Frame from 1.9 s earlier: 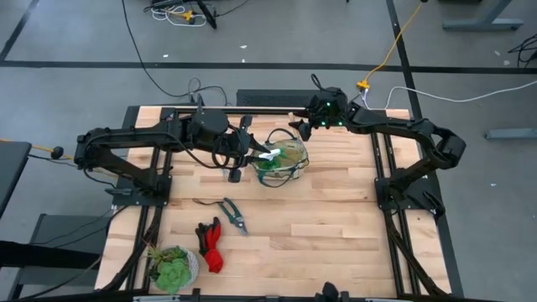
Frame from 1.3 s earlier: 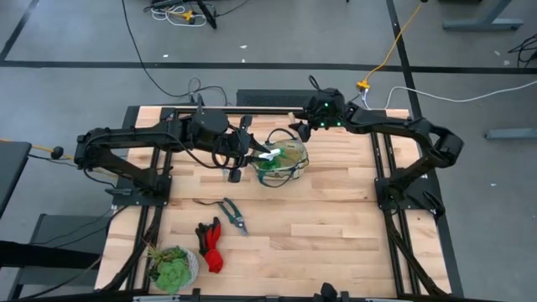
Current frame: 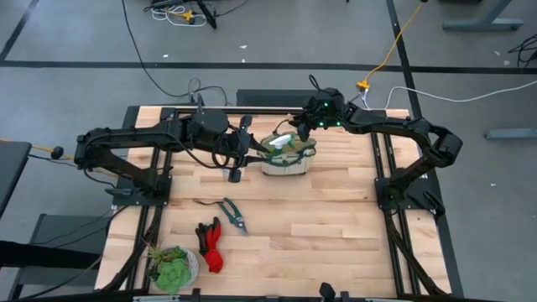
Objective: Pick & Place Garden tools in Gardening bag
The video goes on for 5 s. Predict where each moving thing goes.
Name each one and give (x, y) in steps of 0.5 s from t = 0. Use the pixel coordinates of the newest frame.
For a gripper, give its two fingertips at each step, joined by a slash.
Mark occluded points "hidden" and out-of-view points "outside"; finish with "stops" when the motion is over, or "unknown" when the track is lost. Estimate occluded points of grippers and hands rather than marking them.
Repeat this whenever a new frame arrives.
green spray bottle: (278, 148) (276, 156) stops
wooden-handled trowel: (294, 130) (294, 130) (300, 124) (301, 133) (301, 138) stops
robot's left gripper: (270, 152)/(269, 159) (270, 152)/(269, 159) (271, 152)/(269, 159) (272, 150)/(271, 157) (279, 144)/(278, 152) (290, 126)/(290, 145) (303, 126)/(302, 145) (307, 128)/(307, 146) (311, 129)/(310, 144) (311, 134)/(310, 140) (310, 133)/(310, 138)
robot's right gripper: (289, 123)/(291, 120) (287, 123)/(288, 121) (292, 114)/(293, 111) (295, 125)/(295, 121) (296, 137)/(295, 133) (302, 133)/(301, 128) (302, 133)/(301, 128) (302, 134)/(301, 129) (301, 136)/(300, 131) (301, 136)/(300, 130) (304, 139)/(302, 125)

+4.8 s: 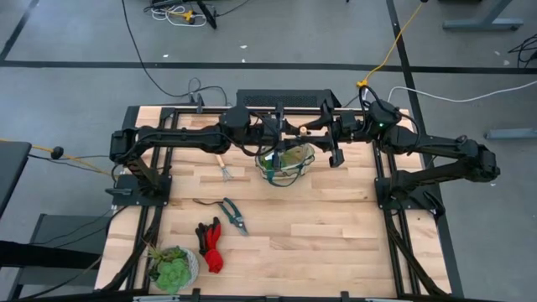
wooden-handled trowel: (302, 138) (302, 138) (302, 140) (302, 143) (300, 144) (299, 145) (300, 149) (299, 151) (296, 154) (294, 154) (292, 155)
robot's left gripper: (310, 134)/(310, 140) (310, 131)/(310, 136) (315, 131)/(316, 136) (315, 131)/(316, 135) (312, 134)/(313, 138) (309, 138)/(310, 143) (312, 140)/(313, 145) (313, 140)/(314, 144) (313, 140)/(315, 148) (311, 132)/(314, 146) (302, 136)/(304, 150)
robot's right gripper: (301, 138)/(299, 128) (322, 135)/(320, 119) (322, 137)/(320, 123) stops

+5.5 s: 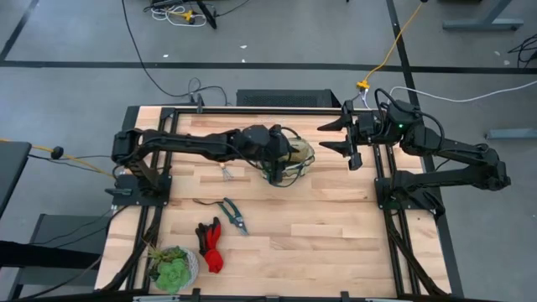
robot's left gripper: (299, 152)/(299, 162) (289, 148)/(289, 157) (262, 144)/(262, 152) (243, 145)/(244, 153) (237, 132)/(241, 138) (222, 129)/(230, 132) (214, 134)/(230, 138) (211, 140)/(226, 146) (208, 139)/(223, 145) (207, 146)/(222, 152) (210, 153)/(225, 157)

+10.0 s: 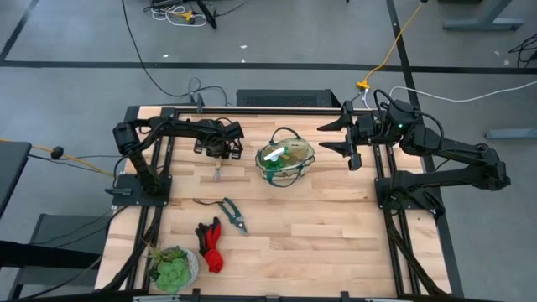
wooden-handled hand rake: (218, 164) (218, 164) (221, 161) (229, 152) (241, 141) (250, 132) (262, 125) (277, 121) (288, 122) (297, 127) (302, 132)
robot's left gripper: (219, 155)/(223, 156) (220, 155)/(224, 156) (221, 153)/(225, 154) (233, 142)/(236, 143) (244, 128)/(248, 130) (255, 115)/(259, 118) (269, 113)/(272, 115) (285, 108)/(288, 111) (299, 109)/(301, 112) (310, 113)/(312, 117) (315, 116)/(318, 120)
robot's right gripper: (319, 143)/(318, 130) (319, 143)/(318, 129) (319, 143)/(318, 129) (319, 143)/(318, 129) (319, 143)/(317, 130) (318, 136)/(318, 127) (330, 129)/(330, 129) (336, 134)/(336, 134) stops

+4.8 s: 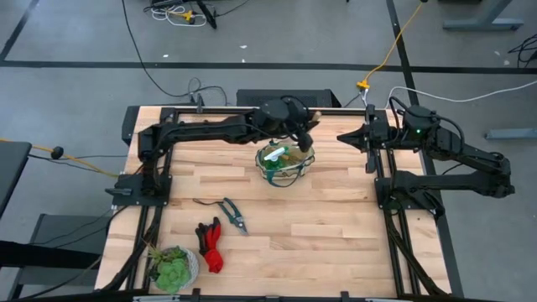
wooden-handled hand rake: (302, 130) (302, 135) (302, 141) hidden hidden hidden hidden (305, 144) (306, 141) (306, 135) (302, 130)
robot's left gripper: (315, 117)/(318, 121) (314, 118)/(316, 122) (316, 128)/(318, 132) (315, 133)/(317, 136) (314, 137)/(316, 141) (314, 135)/(317, 138) (317, 132)/(319, 136) (318, 131)/(321, 135) (322, 123)/(325, 127) (322, 121)/(324, 125) (315, 114)/(317, 118)

